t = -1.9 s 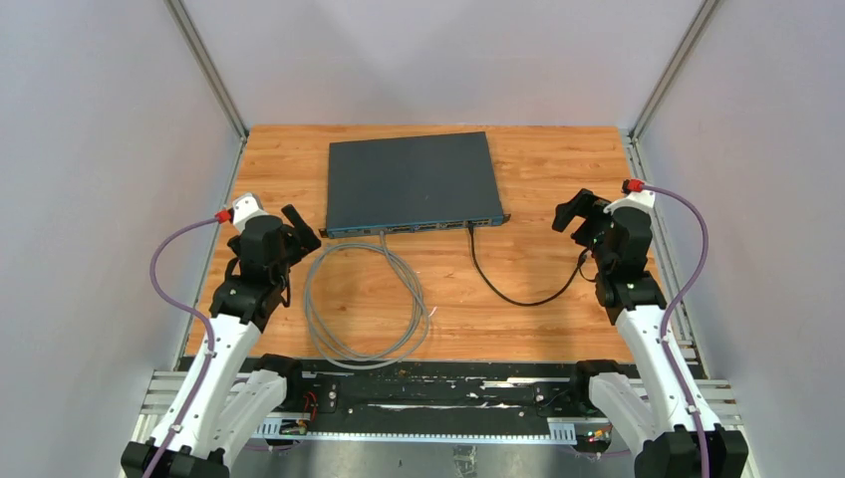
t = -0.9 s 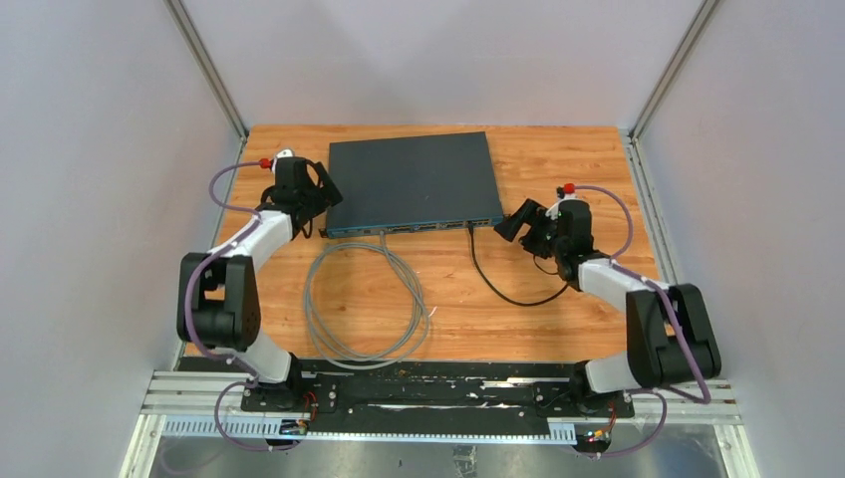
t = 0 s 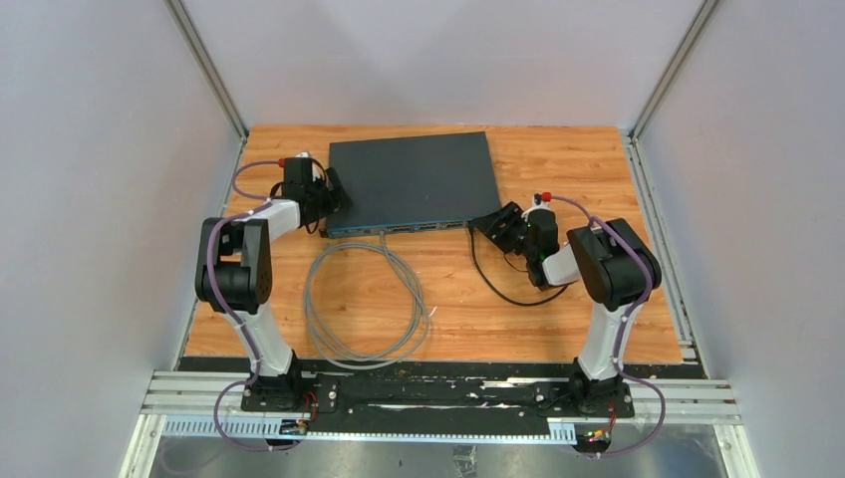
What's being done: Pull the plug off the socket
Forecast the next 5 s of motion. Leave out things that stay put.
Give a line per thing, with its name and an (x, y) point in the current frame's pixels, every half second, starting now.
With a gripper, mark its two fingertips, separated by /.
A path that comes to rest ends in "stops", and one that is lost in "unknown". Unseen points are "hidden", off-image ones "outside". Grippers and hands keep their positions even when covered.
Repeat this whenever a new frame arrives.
short black cable: (527, 269) (527, 269) (527, 269) (527, 269) (527, 270) (535, 281) (578, 218) (592, 190) (589, 198) stops
robot's right gripper: (473, 220)/(483, 230) (471, 223)/(478, 231) (472, 222)/(477, 229) (471, 223)/(472, 225) (471, 228)/(471, 228) (483, 236)/(483, 237) (561, 157)/(561, 157) (548, 139)/(564, 150) (494, 181)/(520, 195) (398, 235)/(415, 243) (378, 233)/(391, 239)

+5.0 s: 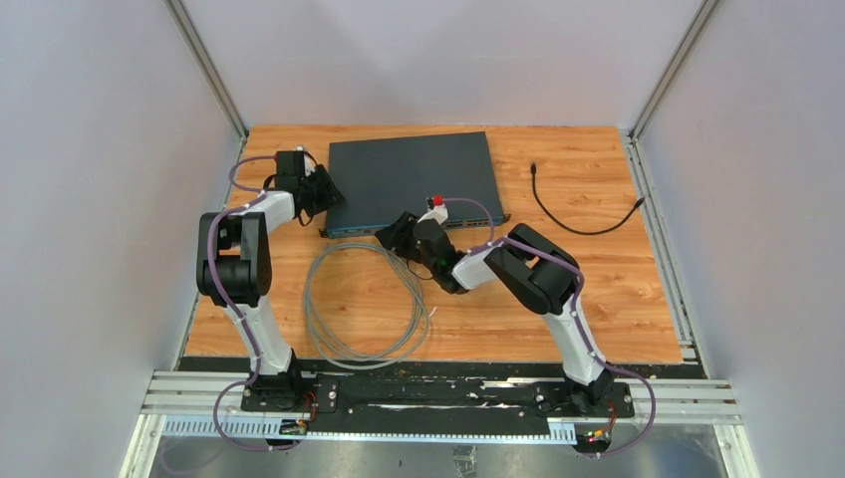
coiled grey cable: (368, 302) (368, 302) (366, 306) (366, 306) (373, 322) (384, 327) (423, 315) (458, 298) (459, 297) (459, 297) (477, 290)
robot's left gripper: (330, 206)/(344, 198) (330, 207)/(341, 201) (330, 207)/(340, 201) (332, 206)/(341, 200) (331, 207)/(340, 202) (330, 207)/(340, 201) (324, 227)/(350, 212) (294, 208)/(325, 192) (277, 245)/(311, 226) (277, 254)/(311, 234) (275, 257)/(308, 236)
robot's right gripper: (377, 233)/(391, 239) (377, 230)/(386, 234) (381, 229)/(384, 232) (384, 232)/(384, 232) (386, 247)/(387, 247) (424, 245)/(425, 246) (515, 223)/(515, 223) (516, 209)/(549, 219) (409, 269)/(445, 261) (388, 274)/(424, 270) (402, 271)/(404, 271)

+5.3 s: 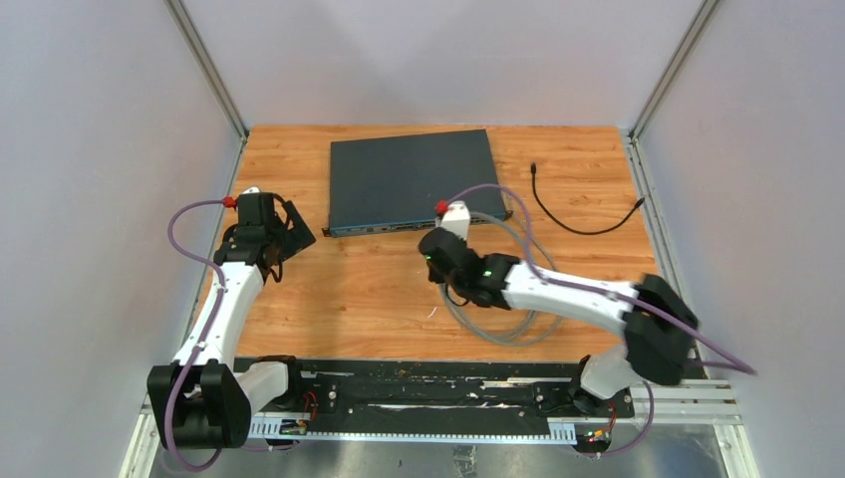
dark network switch: (416, 182) (416, 182) (416, 182) (416, 182) (416, 182) (416, 182) (416, 182) (412, 196) (397, 227) (383, 245) (380, 247)
coiled grey cable: (500, 280) (579, 160) (556, 94) (555, 133) (571, 158) (579, 167) stops
robot's left gripper: (274, 256)/(307, 235) (283, 242)/(315, 222) (293, 223)/(324, 204) (301, 208)/(331, 193) (309, 206)/(339, 191) (321, 205)/(350, 192) (333, 212)/(362, 200) (336, 232)/(366, 223) (355, 295)/(389, 288) (343, 328)/(379, 320) (314, 300)/(354, 290)
robot's right gripper: (433, 260)/(435, 260) (511, 156)/(514, 155) (515, 112)/(517, 110) (527, 162)/(528, 160) (535, 191)/(548, 181) (495, 168)/(519, 164) (470, 175)/(492, 178) (466, 182)/(484, 181) (451, 191)/(468, 183) (421, 200)/(440, 188) (459, 177)/(486, 170)

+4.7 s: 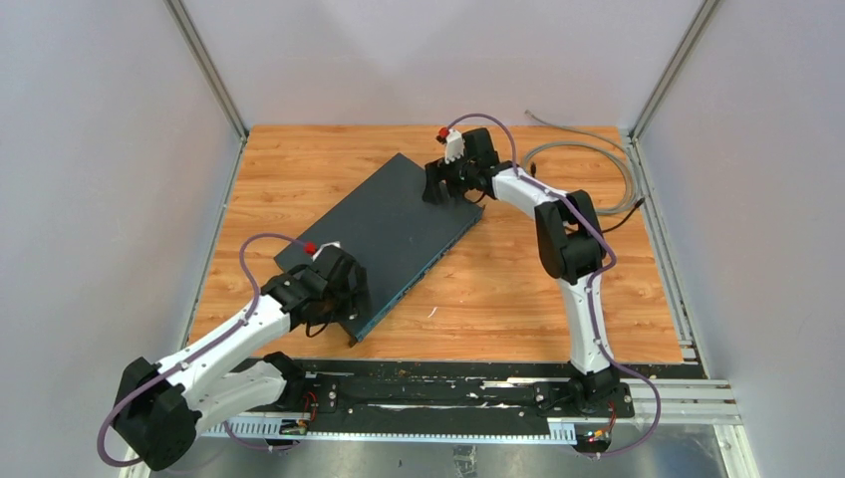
robot's left gripper: (333, 316)/(371, 308) (315, 245)/(358, 237) (336, 195)/(369, 189) (353, 195)/(380, 196) (359, 198)/(382, 200) stops
robot's right gripper: (425, 198)/(447, 187) (469, 206)/(497, 197) (458, 260)/(479, 247) (449, 268)/(467, 252) (455, 273)/(472, 257) (457, 274)/(473, 259) (449, 266)/(464, 253) (445, 258)/(459, 247) (445, 257)/(458, 246) (446, 254)/(450, 252) (446, 255)/(449, 253)

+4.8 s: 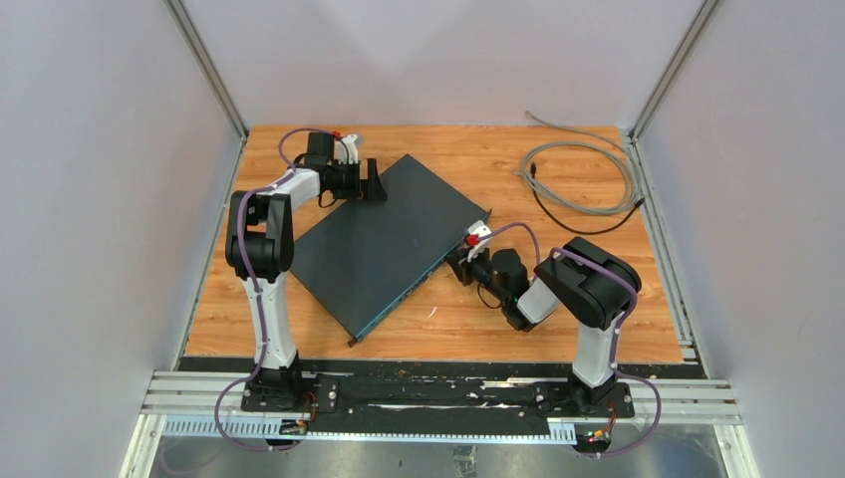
robot's right gripper: (446, 255)/(449, 252) (446, 257)/(449, 254) (451, 260)/(455, 257) (450, 269)/(462, 260) (444, 262)/(461, 249) (449, 259)/(452, 257) (493, 279)/(497, 277) (489, 282)/(515, 274) (445, 283)/(463, 269) (430, 278)/(443, 266) (428, 276)/(438, 267)

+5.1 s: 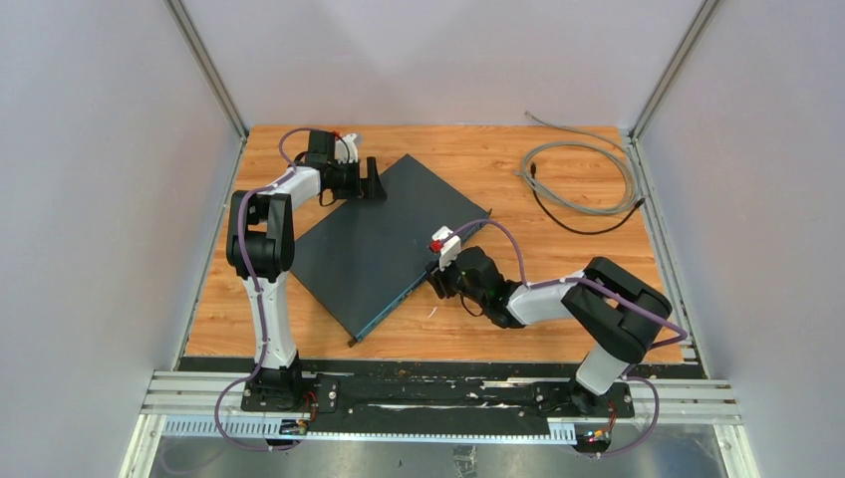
small silver plug module: hidden hidden hidden (433, 277) (433, 277) hidden hidden (467, 273) (493, 280) hidden (531, 275)
robot's right gripper: (426, 276)/(436, 267) (428, 273)/(431, 271) (432, 276)/(434, 274) (437, 286)/(439, 284) (442, 292)/(452, 281) (424, 275)/(442, 257) (430, 279)/(438, 270) (455, 285)/(457, 283) (524, 273)/(531, 272) (507, 271)/(532, 268) (440, 292)/(458, 278)

